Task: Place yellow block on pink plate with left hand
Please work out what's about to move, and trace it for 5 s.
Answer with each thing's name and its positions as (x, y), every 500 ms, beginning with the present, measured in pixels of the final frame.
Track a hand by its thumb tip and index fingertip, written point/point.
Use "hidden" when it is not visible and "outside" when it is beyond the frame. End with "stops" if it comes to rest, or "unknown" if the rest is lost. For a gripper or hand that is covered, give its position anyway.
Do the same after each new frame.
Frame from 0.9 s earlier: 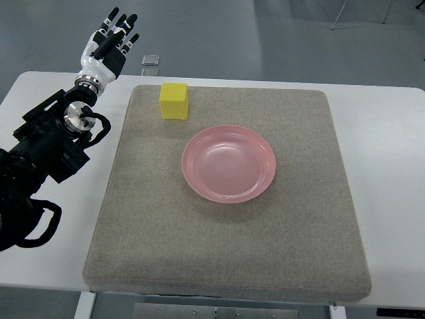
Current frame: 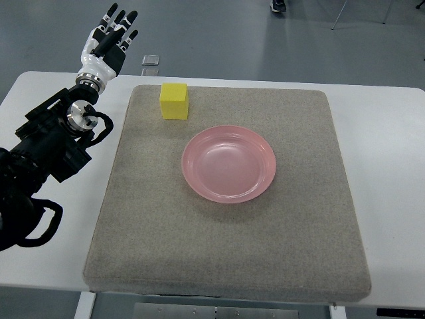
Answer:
yellow block: (174, 101) (174, 101) (174, 101) (174, 101) (174, 101) (174, 101) (174, 101) (174, 103) (173, 107) (171, 104) (168, 81)
black and white robot hand: (135, 12)/(116, 5) (145, 15)/(124, 7) (166, 32)/(145, 14) (176, 54)/(164, 26) (171, 82)/(178, 45) (165, 107)/(186, 66) (166, 118)/(187, 79) (168, 118)/(187, 84) (170, 112)/(183, 89) (168, 108)/(181, 85) (165, 86)/(178, 62)

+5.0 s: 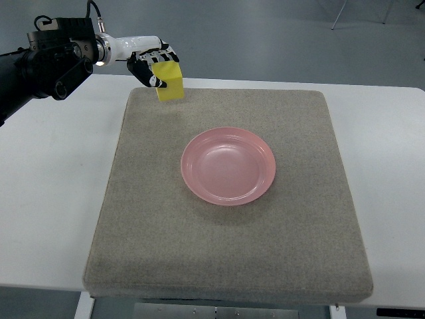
yellow block: (168, 81) (211, 102) (230, 123) (232, 143) (232, 153) stops
black and white robot hand: (165, 86)/(178, 61) (206, 106)/(226, 82) (224, 127)/(248, 104) (226, 147)/(250, 126) (225, 159)/(251, 137) (216, 151)/(247, 123) (199, 128)/(227, 91) (174, 95)/(188, 51) (150, 62)/(148, 10) (158, 36)/(135, 0) (137, 18)/(109, 0)

